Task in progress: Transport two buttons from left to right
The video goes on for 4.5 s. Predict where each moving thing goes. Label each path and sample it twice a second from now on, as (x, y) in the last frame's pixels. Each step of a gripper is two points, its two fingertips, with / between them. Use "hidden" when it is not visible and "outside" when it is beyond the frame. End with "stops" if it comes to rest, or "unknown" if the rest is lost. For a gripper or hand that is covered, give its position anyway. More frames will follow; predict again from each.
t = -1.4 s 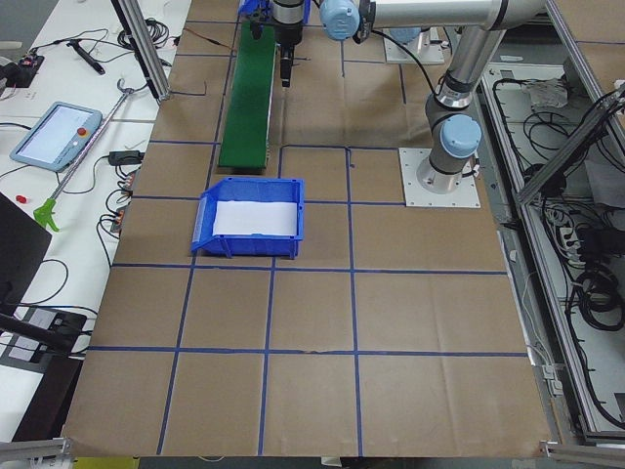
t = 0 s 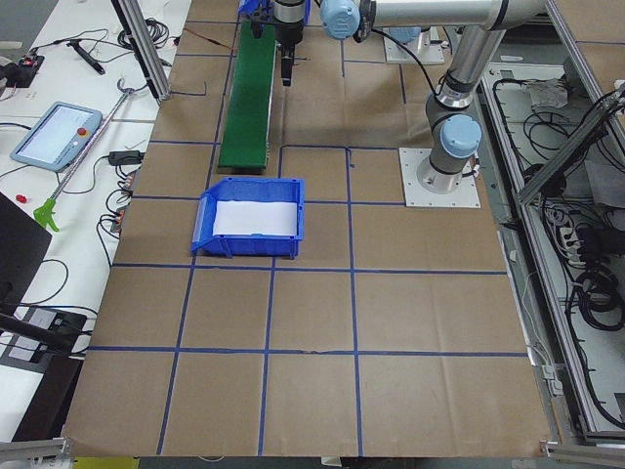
robot's right gripper: (275, 3)/outside (272, 1)/outside outside outside outside outside outside stops

